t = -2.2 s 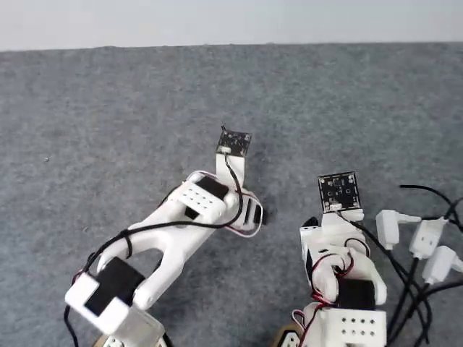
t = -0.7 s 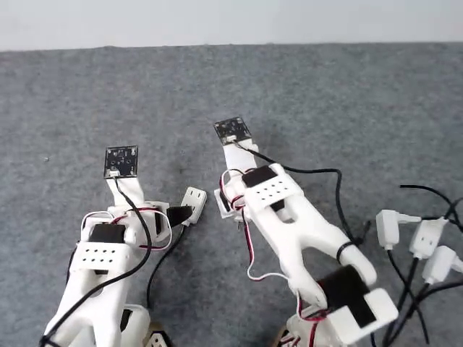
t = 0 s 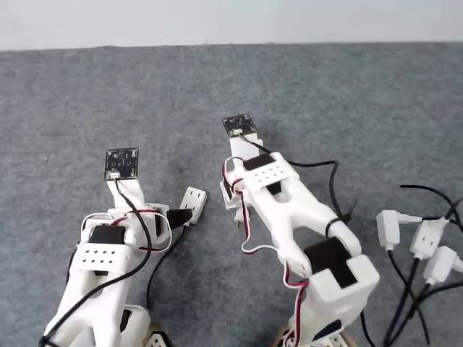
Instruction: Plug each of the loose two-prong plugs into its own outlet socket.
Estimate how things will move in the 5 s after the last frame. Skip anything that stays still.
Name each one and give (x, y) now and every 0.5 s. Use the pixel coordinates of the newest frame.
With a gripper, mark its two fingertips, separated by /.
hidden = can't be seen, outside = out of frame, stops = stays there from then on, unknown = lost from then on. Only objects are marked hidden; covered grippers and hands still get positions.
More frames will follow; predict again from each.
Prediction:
white two-prong plug with black cord: (240, 186) (237, 181) (224, 171) (205, 170) (197, 175) (198, 170) (199, 166) (199, 163) (199, 163) (201, 162) (206, 160)
left gripper: (193, 213)/(163, 220) (198, 217)/(163, 222) (184, 222)/(161, 223) (171, 226)/(162, 224) (171, 228)/(164, 226) (165, 228)/(157, 227) (158, 228)/(150, 227) (154, 228)/(146, 228) stops
right gripper: (235, 208)/(247, 205) (236, 206)/(247, 203) (231, 205)/(243, 200) (217, 210)/(229, 203) (207, 214)/(218, 206) (202, 207)/(214, 201) (198, 201)/(210, 196) (195, 197)/(208, 193) stops

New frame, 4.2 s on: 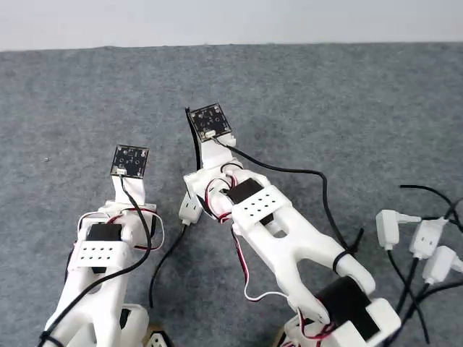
white two-prong plug with black cord: (199, 163) (203, 162) (207, 160) (201, 167) (187, 179) (181, 193) (173, 173) (286, 155) (366, 170) (388, 188) (387, 195)
white outlet socket with black cord: (179, 231) (181, 232) (182, 232) (185, 239) (190, 250) (190, 257) (194, 244) (277, 232) (334, 241) (351, 252) (350, 255)
left gripper: (154, 228)/(146, 228) (154, 228)/(146, 228) (154, 228)/(146, 228) (154, 228)/(146, 228) (154, 228)/(146, 228) (126, 219)/(117, 222) (118, 215)/(109, 218) (121, 215)/(112, 218) (124, 219)/(116, 221) (128, 225)/(119, 226) (132, 231)/(123, 231)
right gripper: (195, 197)/(208, 193) (196, 195)/(209, 192) (197, 192)/(209, 192) (192, 199)/(205, 197) (184, 213)/(196, 207) (180, 228)/(191, 220) (181, 224)/(194, 216) (273, 209)/(287, 207) (338, 217)/(353, 219) (348, 233)/(363, 237) (333, 246)/(347, 248)

